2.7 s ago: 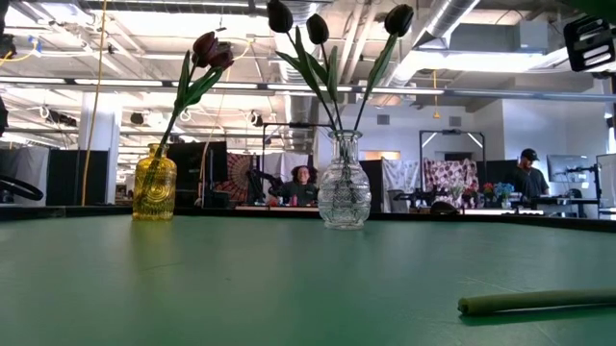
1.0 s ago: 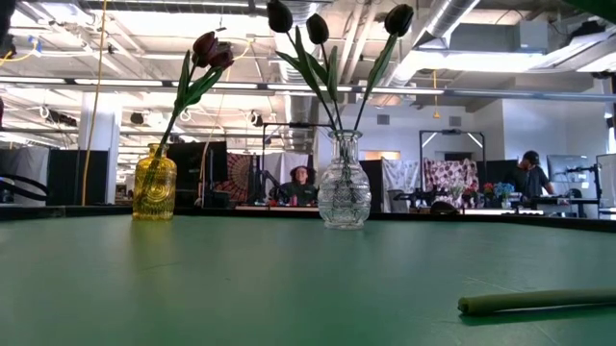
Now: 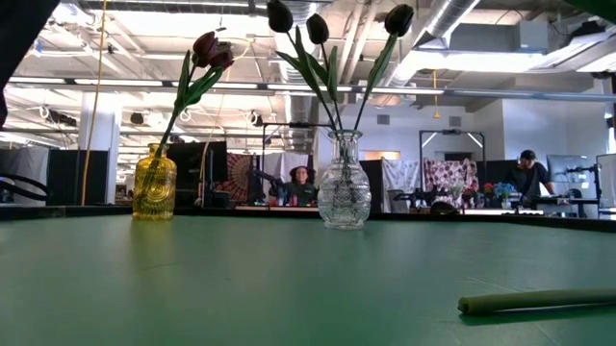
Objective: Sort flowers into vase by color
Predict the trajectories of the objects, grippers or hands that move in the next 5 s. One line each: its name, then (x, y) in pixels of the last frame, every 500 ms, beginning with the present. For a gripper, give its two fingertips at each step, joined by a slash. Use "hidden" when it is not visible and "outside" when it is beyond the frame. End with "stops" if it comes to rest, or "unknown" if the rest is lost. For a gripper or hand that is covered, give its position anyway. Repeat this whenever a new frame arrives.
green flower stem: (537, 301) (537, 301) (537, 301) (537, 301) (537, 301) (537, 301) (537, 301) (537, 301) (537, 301) (533, 299) (524, 293)
robot's left gripper: outside outside outside outside outside outside outside (487, 70)/(487, 70) (568, 155)/outside (535, 297)/outside (493, 331)/(501, 339)

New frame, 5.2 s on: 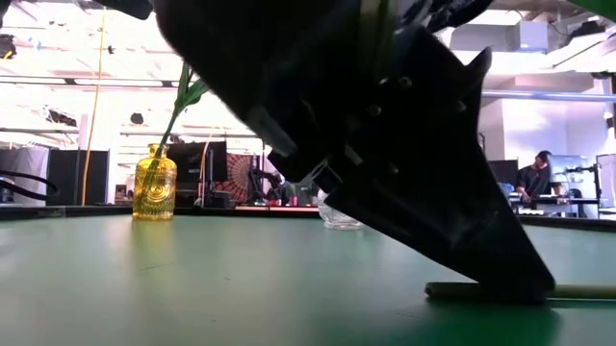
green flower stem: (521, 291) (504, 109) hidden hidden hidden hidden hidden hidden hidden hidden (486, 291)
robot's left gripper: (495, 322)/(496, 322) (452, 64)/(452, 64) outside outside outside outside outside outside outside outside (376, 103)/(336, 106)

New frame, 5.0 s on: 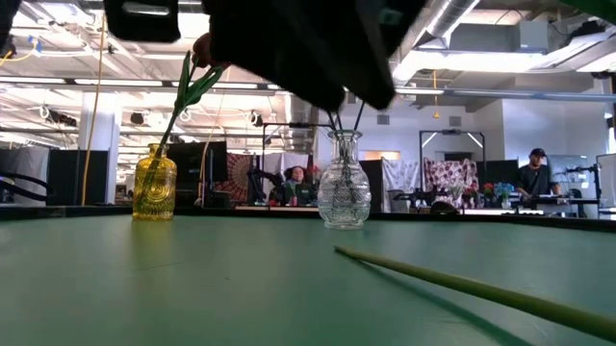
green flower stem: (486, 291) (486, 291) (488, 296) (490, 269) hidden hidden hidden hidden hidden hidden hidden
robot's left gripper: (376, 103)/(336, 106) (434, 241)/(389, 254) (374, 266)/(332, 275) (353, 269)/(352, 269) (355, 60)/(355, 60) outside outside outside outside outside outside

